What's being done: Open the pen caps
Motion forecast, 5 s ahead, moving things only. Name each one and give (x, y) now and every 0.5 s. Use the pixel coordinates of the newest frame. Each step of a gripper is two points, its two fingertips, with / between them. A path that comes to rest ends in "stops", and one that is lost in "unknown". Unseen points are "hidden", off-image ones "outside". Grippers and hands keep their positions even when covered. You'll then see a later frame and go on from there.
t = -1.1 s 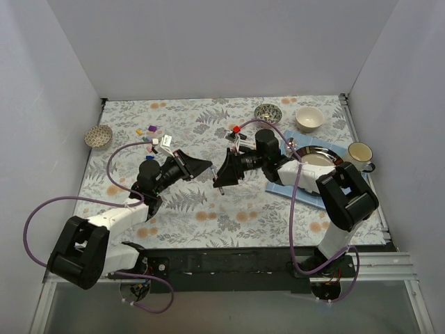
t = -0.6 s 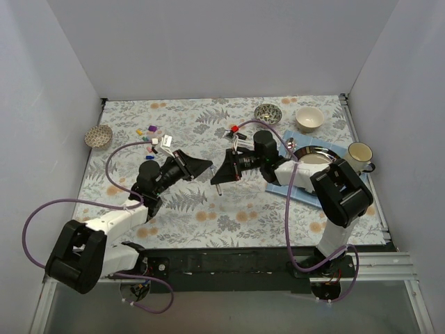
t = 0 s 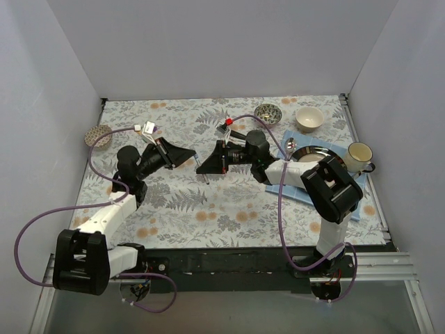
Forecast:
white pen with blue tip: (202, 171) (203, 181) (213, 197) (218, 189) (218, 189) (212, 190) (217, 191) (228, 180) (244, 168) (248, 168) (250, 169)
light blue pen cap: (196, 157) (194, 168) (202, 187) (208, 178) (209, 177) hidden hidden (144, 162) (147, 158) stops
robot's left gripper: (191, 149)/(192, 149) (142, 99)/(143, 99) (163, 139)/(172, 135) (203, 172)/(209, 168) (209, 168)/(210, 168) (163, 119)/(165, 118) (139, 112)/(140, 111) (143, 164)/(144, 161) (137, 165)/(142, 147) (141, 149)/(152, 135) (144, 150)/(159, 140)
robot's right gripper: (197, 172)/(197, 172) (199, 203)/(199, 203) (209, 198)/(209, 198) (212, 191)/(212, 191) (212, 189)/(212, 189) (205, 188)/(205, 188) (211, 192)/(211, 192) (222, 180)/(222, 180) (231, 170)/(231, 170) (246, 167)/(247, 167) (250, 170)/(253, 166)

